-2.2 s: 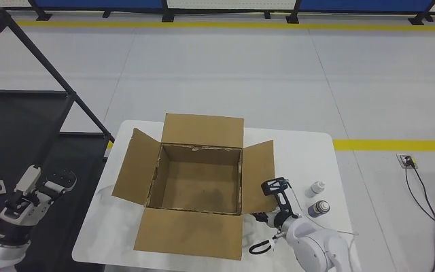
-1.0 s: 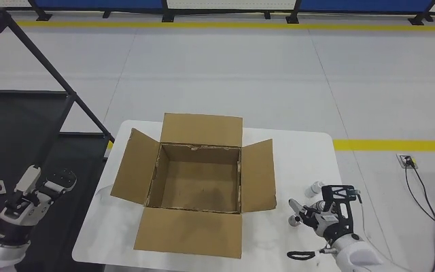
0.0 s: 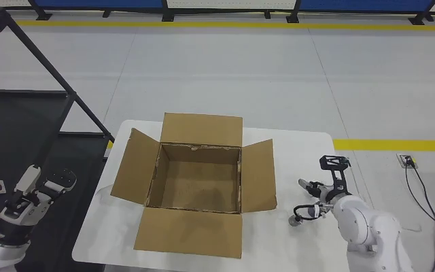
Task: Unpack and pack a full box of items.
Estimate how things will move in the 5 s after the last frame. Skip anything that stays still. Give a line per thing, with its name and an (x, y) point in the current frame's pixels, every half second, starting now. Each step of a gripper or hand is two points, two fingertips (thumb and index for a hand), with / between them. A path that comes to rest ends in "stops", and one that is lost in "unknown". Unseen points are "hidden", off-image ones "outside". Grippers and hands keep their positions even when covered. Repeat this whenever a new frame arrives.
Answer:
small bottle with dark-centred cap: (295, 220) (295, 220) (295, 220) (295, 220) (287, 209) (264, 181) hidden hidden hidden hidden hidden
robot's left gripper: (70, 172)/(34, 168) (70, 172)/(34, 168) (70, 172)/(34, 168) (70, 172)/(34, 168) (70, 172)/(34, 168) (70, 172)/(34, 168) (70, 172)/(34, 168) (70, 172)/(34, 168) (77, 174)/(45, 169) (68, 178)/(23, 172) (68, 178)/(23, 172)
robot's right gripper: (297, 181)/(337, 184) (292, 228)/(332, 216) (282, 227)/(317, 221) (280, 222)/(308, 218) (290, 212)/(297, 211) (293, 162)/(302, 159) (198, 178)/(207, 172) (181, 177)/(189, 171) (175, 179)/(182, 173) (188, 178)/(195, 175) (184, 184)/(199, 177)

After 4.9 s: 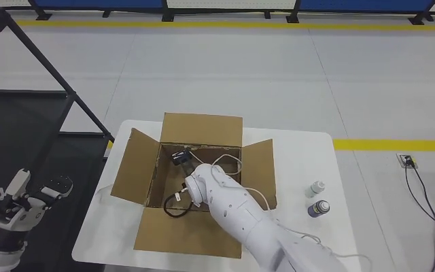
dark blue bottle: (318, 209) (318, 209) (318, 209) (318, 209) (318, 209) (318, 209) (318, 209) (325, 203) (278, 173) hidden hidden
robot's right gripper: (187, 182)/(196, 178) (178, 179)/(195, 171) (164, 163)/(183, 155) (186, 160)/(227, 151) (283, 186)/(331, 204) (302, 206)/(340, 231) (302, 196)/(333, 215) (320, 197)/(331, 205) (305, 160)/(320, 168) (203, 147)/(217, 145) (203, 168)/(213, 164)

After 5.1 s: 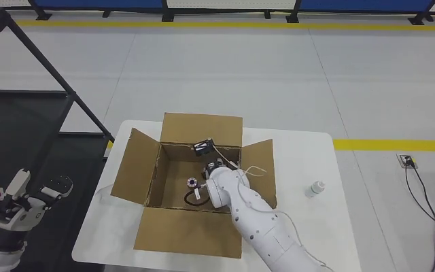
white bottle: (315, 189) (315, 189) (315, 189) (315, 189) (315, 189) (316, 189) (291, 184) (248, 177) hidden hidden hidden
robot's right gripper: (207, 168)/(217, 164) (199, 172)/(219, 164) (196, 168)/(230, 155) (286, 175)/(332, 188) (300, 182)/(339, 201) (305, 180)/(329, 192) (319, 174)/(326, 178) (287, 147)/(296, 148) (204, 172)/(211, 168) (204, 183)/(210, 179) (199, 189)/(217, 179)

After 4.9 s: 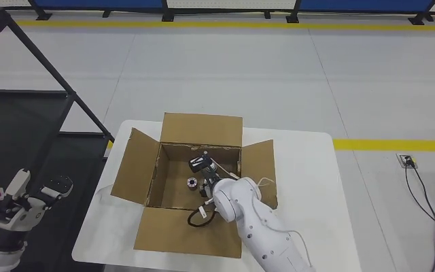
robot's left gripper: (68, 178)/(23, 171) (66, 179)/(30, 169) (102, 184)/(97, 171) (124, 186)/(126, 177) (145, 189)/(152, 184) (162, 192)/(172, 185) (163, 192)/(171, 178) (166, 190)/(176, 175) (167, 189)/(177, 174) (121, 186)/(117, 172) (119, 227)/(122, 215)
robot's right gripper: (199, 188)/(216, 179) (191, 182)/(228, 168) (206, 172)/(240, 168) (269, 155)/(290, 170) (252, 165)/(269, 172) (221, 169)/(232, 169) (197, 172)/(218, 169) (192, 172)/(218, 169) (193, 171)/(218, 169) (207, 154)/(231, 155) (231, 123)/(245, 136)

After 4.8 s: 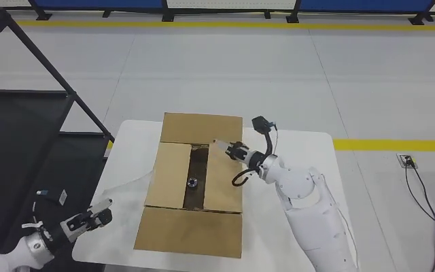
robot's left gripper: (109, 212)/(110, 200) (135, 233)/(140, 222) (143, 232)/(142, 218) (144, 217)/(135, 198) (143, 189)/(132, 170) (147, 184)/(148, 171) (157, 177)/(165, 163) (164, 173)/(174, 159) (155, 162)/(160, 146) (113, 159)/(98, 137) (127, 184)/(108, 160)
robot's right gripper: (214, 141)/(235, 148) (240, 114)/(252, 130) (232, 115)/(244, 133) (230, 114)/(238, 129) (230, 112)/(239, 124) (217, 129)/(235, 143) (213, 132)/(230, 154) (210, 142)/(226, 163) (208, 154)/(226, 171) stops

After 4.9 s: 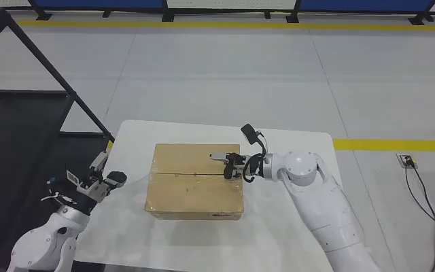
clear tape strip: (124, 186) (124, 186) (126, 186) (125, 176) (124, 170) (122, 166) (125, 162) (138, 159) (153, 158) (164, 158) (173, 158)
robot's left gripper: (122, 175)/(104, 152) (140, 202)/(125, 175) (141, 190)/(122, 163) (130, 171)/(102, 149) (117, 165)/(85, 144) (108, 159)/(75, 137) (110, 149)/(78, 128) (134, 144)/(117, 123) (162, 146)/(162, 127) (180, 149)/(191, 132) (194, 153)/(211, 139)
robot's right gripper: (211, 154)/(227, 171) (211, 154)/(227, 171) (211, 154)/(227, 171) (211, 154)/(227, 171) (211, 154)/(227, 171) (209, 158)/(225, 174) (212, 159)/(227, 175) (219, 161)/(231, 175) (231, 165)/(241, 179) (245, 167)/(250, 182) (254, 168)/(257, 183)

